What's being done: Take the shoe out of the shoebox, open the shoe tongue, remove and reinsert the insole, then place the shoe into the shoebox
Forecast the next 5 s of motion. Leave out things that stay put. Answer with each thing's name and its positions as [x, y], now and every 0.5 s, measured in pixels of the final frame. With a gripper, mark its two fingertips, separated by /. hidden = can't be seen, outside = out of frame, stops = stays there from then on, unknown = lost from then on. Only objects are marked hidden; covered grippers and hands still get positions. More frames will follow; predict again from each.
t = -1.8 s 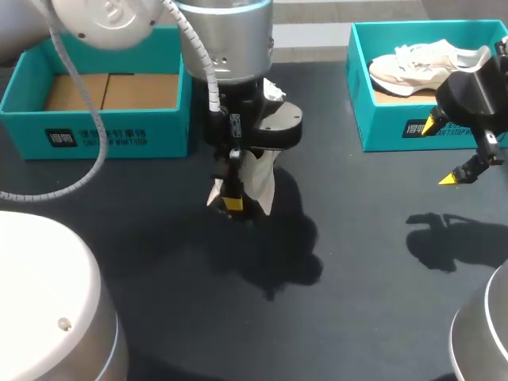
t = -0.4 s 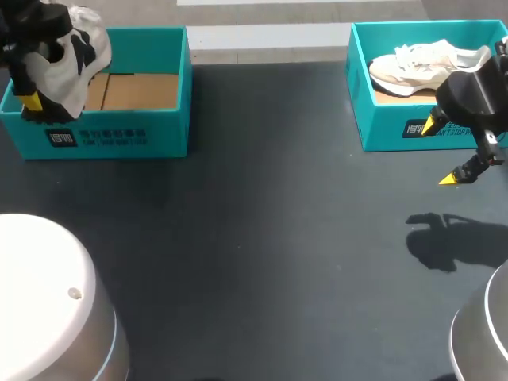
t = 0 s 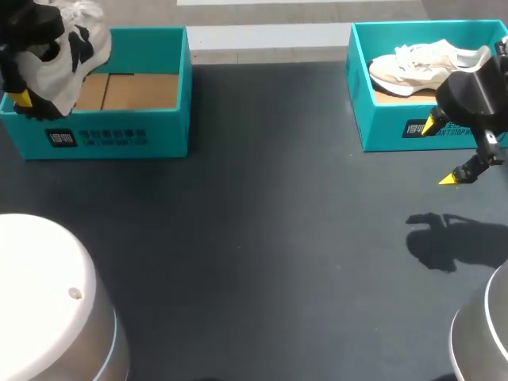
white sneaker with black logo: [62, 60] [34, 39] [35, 37] [43, 39] [51, 38] [58, 34] [64, 38] [71, 43] [77, 49] [86, 63] [95, 80]
robot's left gripper: [34, 103]/[29, 109] [2, 72]/outside [9, 76]/[5, 80] [16, 75]/[11, 79] outside outside outside outside [7, 55]/outside [23, 69]/[14, 68] [37, 88]/[29, 88]

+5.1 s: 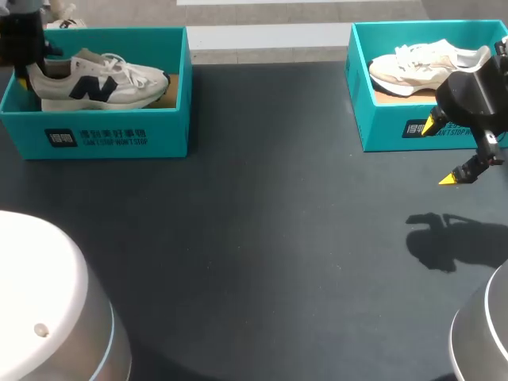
white sneaker with black logo: [97, 84] [98, 94] [100, 103] [102, 106] stops
robot's left gripper: [38, 92]/[30, 92] [39, 111]/[31, 111] [40, 124]/[32, 124] [43, 132]/[35, 131] [51, 134]/[29, 133] [48, 127]/[29, 126] [45, 113]/[19, 112] [45, 93]/[15, 93] [33, 80]/outside [28, 80]/outside [28, 80]/outside
robot's right gripper: [443, 186]/[427, 142] [443, 186]/[427, 142] [443, 186]/[427, 142] [443, 186]/[427, 142] [443, 186]/[427, 142] [443, 186]/[427, 142] [443, 186]/[427, 142] [443, 186]/[427, 142] [441, 152]/[440, 110] [449, 94]/[469, 64] [440, 85]/[473, 63]

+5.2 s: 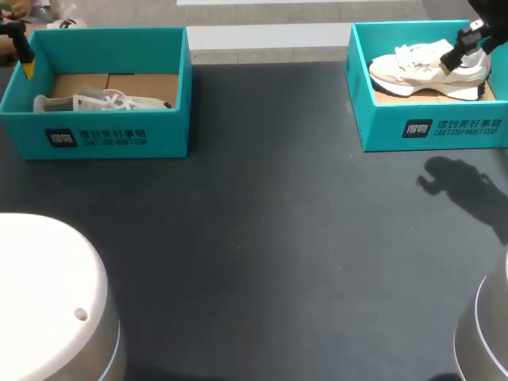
beige and white sneaker: [430, 71] [430, 71] [430, 71] [430, 71] [430, 71] [430, 71] [430, 71] [430, 71] [430, 71] [434, 57] [426, 34]
robot's right gripper: [443, 77]/[479, 57] [453, 45]/[495, 38] [461, 27]/[503, 23] [469, 29]/outside [470, 39]/[499, 40] [467, 56]/[498, 57] [475, 63]/[502, 64] [475, 69]/[490, 69] [482, 68]/[486, 68] [495, 53]/[499, 53] [489, 23]/[493, 22]

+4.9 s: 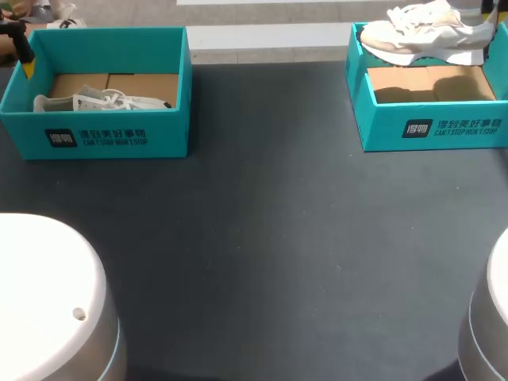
beige and white sneaker: [426, 35] [423, 31] [415, 32] [389, 53] [363, 86] [341, 114] [311, 151] [279, 197] [262, 226] [252, 246] [252, 243]
robot's right gripper: [490, 28]/[494, 28] [488, 13]/[493, 12] [489, 19]/[494, 19] [461, 52]/[466, 52] [421, 99]/[426, 99] [420, 100]/[425, 100] [390, 144]/[395, 144] [362, 182]/[367, 182] [346, 206]/[351, 205] [330, 218]/[334, 218] [325, 217]/[330, 216]

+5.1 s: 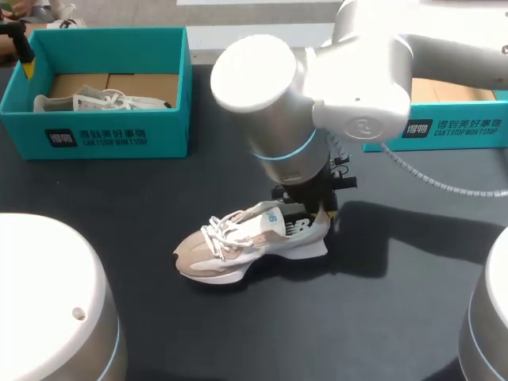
beige and white sneaker: [252, 242] [257, 255] stops
robot's right gripper: [324, 218]/[328, 217] [324, 228]/[329, 227] [303, 221]/[339, 217] [300, 195]/[349, 199] [308, 199]/[357, 198] [308, 203]/[354, 190] [308, 204]/[345, 178] [320, 208]/[338, 173] [345, 215]/[349, 178] [380, 223]/[372, 187] [381, 231]/[372, 192]

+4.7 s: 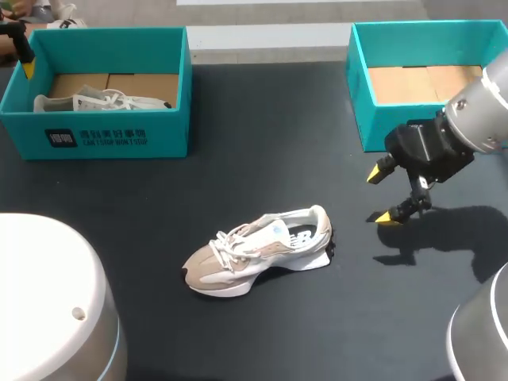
beige and white sneaker: [258, 252] [258, 252] [258, 252] [258, 252] [258, 252] [258, 252] [258, 252] [258, 252] [258, 251] [272, 245] [279, 243]
robot's right gripper: [379, 225]/[372, 188] [386, 234]/[376, 196] [386, 233]/[377, 194] [391, 250]/[384, 212] [390, 249]/[382, 211] [356, 254]/[348, 216] [331, 254]/[319, 218] [315, 261]/[300, 226] [306, 263]/[296, 232] [319, 258]/[314, 227] [326, 264]/[322, 232]

